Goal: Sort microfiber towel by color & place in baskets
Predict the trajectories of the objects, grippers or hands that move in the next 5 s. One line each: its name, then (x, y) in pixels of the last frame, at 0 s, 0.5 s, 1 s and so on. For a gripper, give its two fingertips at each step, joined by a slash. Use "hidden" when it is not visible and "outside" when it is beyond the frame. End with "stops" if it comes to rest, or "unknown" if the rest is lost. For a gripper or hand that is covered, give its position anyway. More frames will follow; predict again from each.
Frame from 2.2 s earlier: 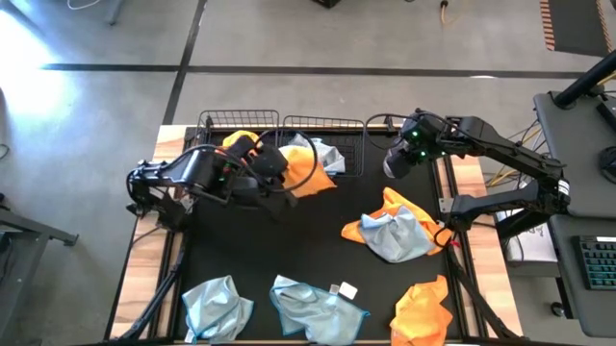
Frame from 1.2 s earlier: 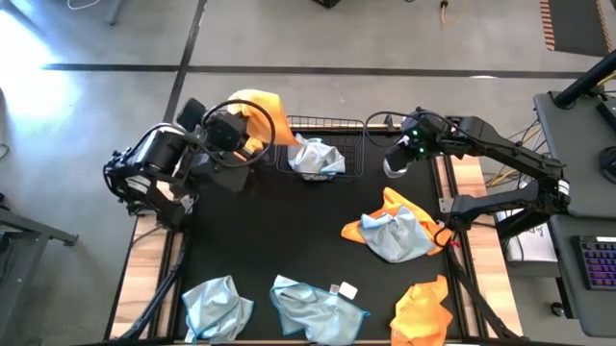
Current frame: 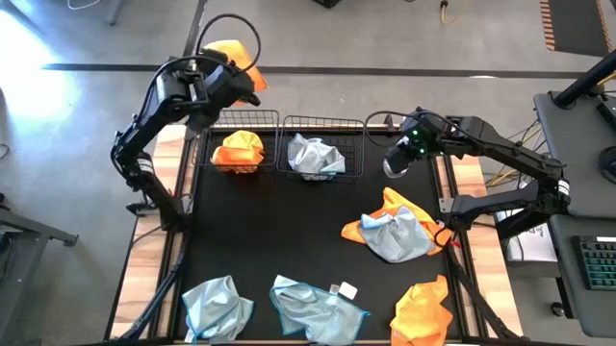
orange microfiber towel: (234, 70) (249, 103) (247, 139) stops
robot's left gripper: (215, 65)/(215, 65) (236, 93)/(236, 93) (226, 123)/(226, 123) (220, 127)/(224, 129) (217, 121)/(227, 125) (231, 119)/(240, 126) (240, 146)/(248, 155) (240, 143)/(248, 153) stops
robot's right gripper: (396, 154)/(402, 150) (397, 161)/(403, 157) (404, 176)/(411, 172) (400, 174)/(407, 171) (399, 173)/(405, 170) (389, 167)/(395, 165) (384, 165)/(390, 163) stops

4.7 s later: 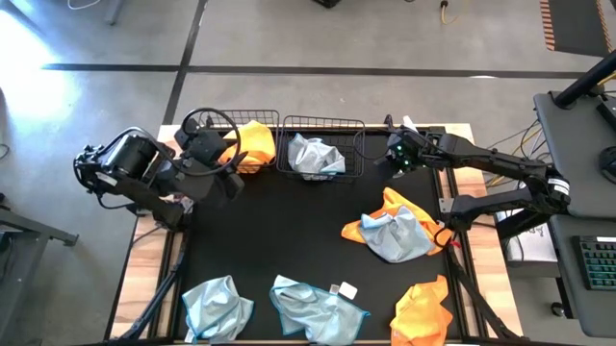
robot's left gripper: (239, 141)/(247, 151) (238, 140)/(247, 150) (237, 138)/(245, 147) (235, 138)/(243, 148) (230, 136)/(239, 145) (227, 133)/(236, 142) stops
robot's right gripper: (383, 165)/(389, 162) (382, 164)/(388, 161) (382, 163)/(388, 161) (374, 164)/(379, 163) (382, 173)/(387, 171) (388, 209)/(394, 206) (391, 223)/(395, 217) (383, 224)/(386, 218) (369, 223)/(372, 216) stops

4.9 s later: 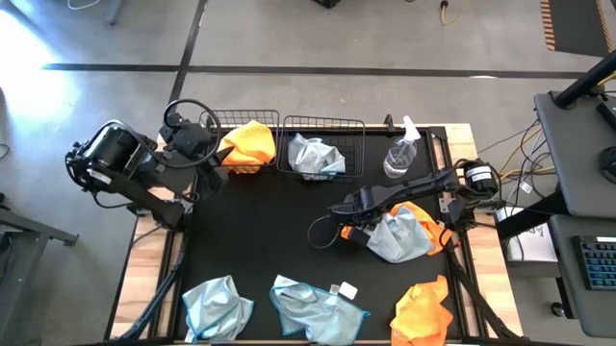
light blue microfiber towel: (397, 235) (397, 235) (394, 235) (379, 225) (364, 215) (346, 184) (328, 152) (334, 135) (342, 107) (328, 120) (331, 140)
robot's right gripper: (370, 220)/(370, 219) (370, 221)/(370, 221) (354, 217)/(354, 217) (339, 203)/(339, 203) (328, 177)/(328, 177) (334, 140)/(334, 140) (332, 106)/(332, 106) (340, 76)/(340, 76) (345, 51)/(345, 51) (337, 69)/(337, 69) (335, 95)/(335, 95)

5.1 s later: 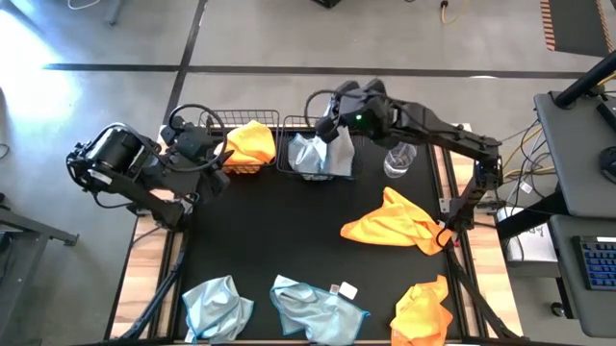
light blue microfiber towel: (333, 144) (330, 150) (327, 156) (327, 156) (325, 156) (321, 156) stops
robot's left gripper: (225, 141)/(233, 150) (225, 141)/(233, 150) (225, 141)/(233, 150) (225, 141)/(233, 150) (225, 142)/(233, 151) (226, 142)/(233, 152) (211, 130)/(219, 140) (202, 134)/(209, 144) (213, 152)/(220, 159) (221, 156)/(227, 163) (223, 154)/(229, 161)
robot's right gripper: (333, 100)/(333, 100) (322, 128)/(322, 128) (321, 137)/(321, 137) (321, 138)/(322, 137) (319, 140)/(325, 134) (313, 141)/(319, 136) (326, 149)/(331, 143) (348, 170)/(352, 164) (359, 178)/(362, 173) (371, 193)/(375, 188) (389, 204)/(394, 201)

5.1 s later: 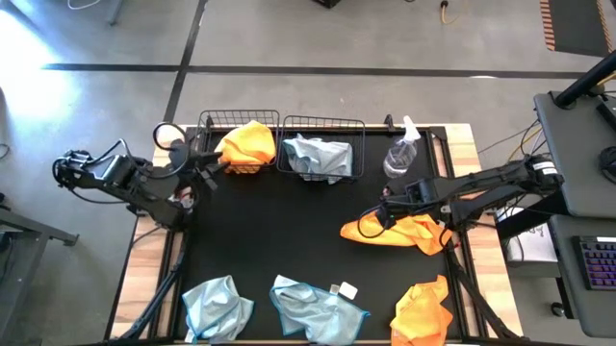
orange microfiber towel: (398, 224) (398, 224) (398, 224) (397, 225) (396, 225) (375, 216) (352, 201) (336, 168) (319, 149) (302, 139) (265, 128)
robot's left gripper: (223, 154)/(230, 161) (225, 153)/(231, 160) (225, 153)/(231, 160) (225, 152)/(231, 159) (224, 152)/(231, 159) (223, 151)/(229, 158) (221, 150)/(227, 157) (221, 149)/(227, 156) (221, 141)/(227, 148) (218, 136)/(224, 144) (202, 128)/(207, 136)
robot's right gripper: (393, 208)/(398, 205) (401, 219)/(407, 215) (406, 225)/(414, 219) (404, 228)/(411, 224) (405, 227)/(405, 227) (387, 224)/(387, 224) (359, 193)/(359, 193) (350, 161)/(350, 161) (343, 137)/(343, 136) (307, 130)/(307, 130) (270, 120)/(271, 120)

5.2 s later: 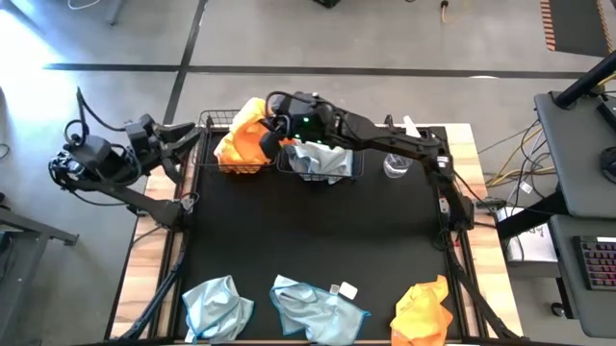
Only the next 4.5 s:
orange microfiber towel: (255, 128) (247, 121) (252, 123) (257, 125) (260, 139) (261, 141) (260, 140) (260, 139) (254, 145) (253, 145)
robot's left gripper: (195, 125)/(200, 133) (183, 119)/(188, 128) (178, 117)/(184, 126) (181, 119)/(185, 128) (182, 121)/(186, 130) (184, 126)/(187, 136) stops
robot's right gripper: (261, 119)/(261, 118) (250, 110)/(250, 110) (246, 116)/(246, 116) (257, 113)/(257, 113) (261, 130)/(262, 130) (261, 132)/(261, 132) (260, 131)/(260, 131) (260, 129)/(260, 129) (260, 130)/(266, 123) (257, 146)/(262, 140)

